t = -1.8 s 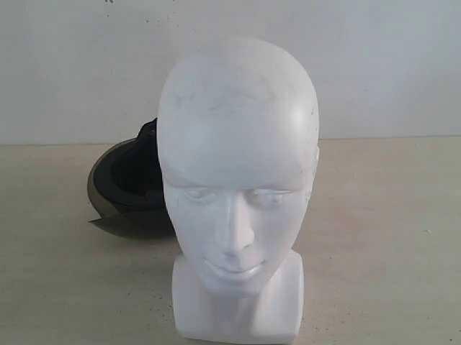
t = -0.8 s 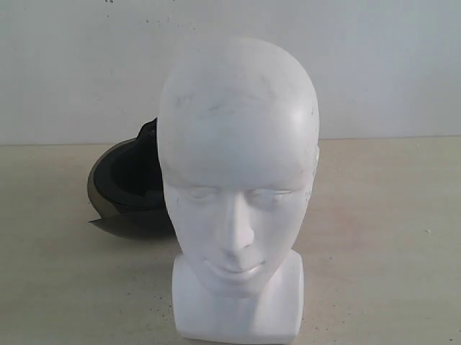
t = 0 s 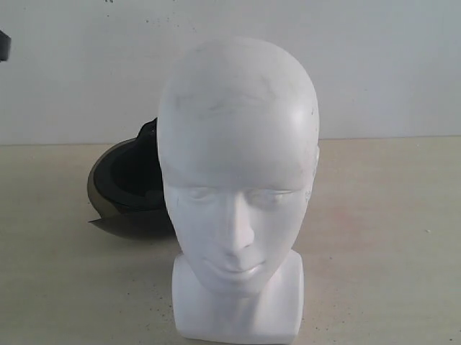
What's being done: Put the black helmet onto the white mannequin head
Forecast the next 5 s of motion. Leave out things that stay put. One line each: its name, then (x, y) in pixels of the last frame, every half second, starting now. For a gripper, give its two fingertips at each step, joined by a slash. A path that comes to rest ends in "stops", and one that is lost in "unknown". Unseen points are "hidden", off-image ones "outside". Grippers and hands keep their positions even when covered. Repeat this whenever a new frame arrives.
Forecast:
black helmet with tinted visor: (153, 183) (153, 183) (153, 183) (153, 183) (153, 183) (153, 183) (153, 183) (148, 183) (141, 184) (133, 186) (118, 188)
left gripper: outside (115, 147)/(109, 158) (133, 158)/(124, 176) (151, 170)/(138, 194) (168, 183)/(152, 211) (177, 197)/(165, 225) (187, 211)/(177, 239) (184, 206)/(174, 230) (177, 195)/(167, 215) (169, 184)/(160, 200) (154, 168)/(145, 184)

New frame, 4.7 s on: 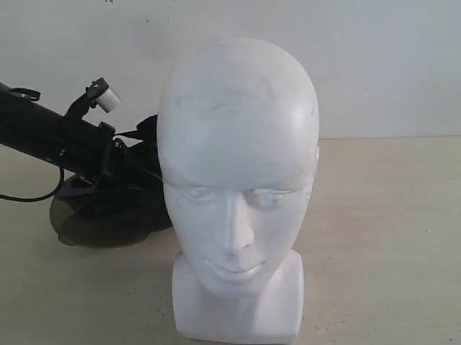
black helmet with tinted visor: (130, 186) (107, 178) (75, 125) (46, 64) (18, 27) (4, 6) hidden hidden hidden hidden hidden
left gripper: (166, 180)/(157, 194) (141, 153)/(133, 170) (108, 109)/(99, 128) outside outside outside outside outside outside outside outside

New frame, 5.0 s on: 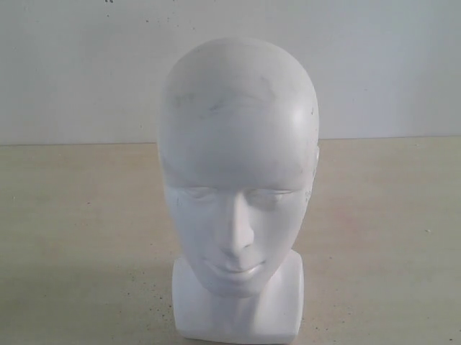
black helmet with tinted visor: hidden (227, 7) (310, 11) (310, 14) (310, 17) (309, 20) (295, 27) (277, 36) (270, 40) (260, 51) (252, 65)
left gripper: outside outside outside outside outside outside outside (131, 0)/(151, 0) (129, 0)/(149, 0) (119, 0)/(141, 11) (112, 0)/(134, 25)

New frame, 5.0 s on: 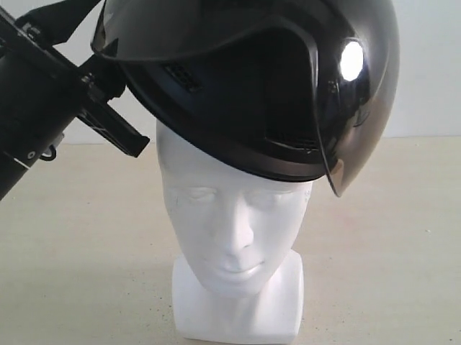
black helmet with tinted visor: (252, 65) (241, 92) (230, 105) (232, 112) (233, 119) (235, 127) stops
left gripper: (112, 0)/(134, 25) (113, 16)/(127, 54) (100, 53)/(115, 92) (102, 63)/(117, 102) (104, 73)/(119, 112) (106, 83)/(121, 122) (106, 83)/(121, 122) (102, 86)/(117, 124) (85, 102)/(98, 134) (58, 118)/(79, 149) (45, 156)/(58, 185)

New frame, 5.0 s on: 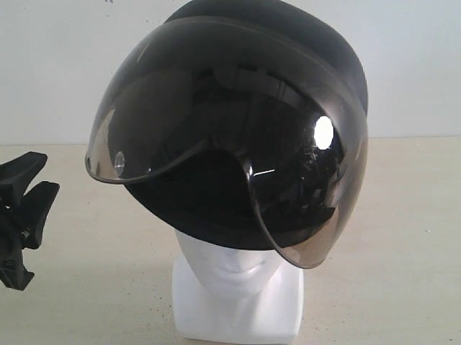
left gripper: (45, 156)/(58, 185) (53, 176)/(60, 203) (60, 196)/(63, 221) (69, 240)/(77, 258) (82, 317)/(96, 328) outside (83, 343)/(87, 344) (61, 337)/(63, 344) (37, 256)/(39, 271) outside outside

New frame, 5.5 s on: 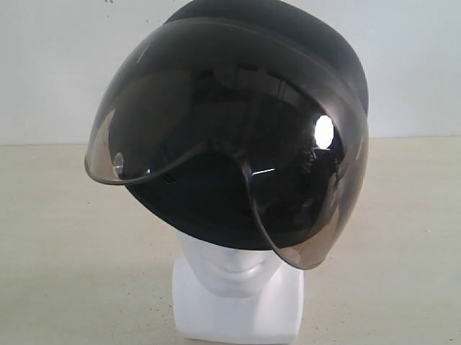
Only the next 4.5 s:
black helmet with tinted visor: (235, 127) (235, 127) (235, 127) (235, 127) (241, 128) (243, 128) (245, 127) (245, 127) (239, 126) (236, 123)
left gripper: outside outside outside (114, 24)/(108, 48) (127, 53)/(120, 74) (129, 72)/(121, 93) (129, 83)/(121, 103) (125, 91)/(116, 110) (109, 102)/(99, 119) (92, 114)/(83, 130)
right gripper: outside outside outside outside outside outside outside (366, 183)/(368, 200) (362, 163)/(364, 182) (364, 143)/(365, 161)

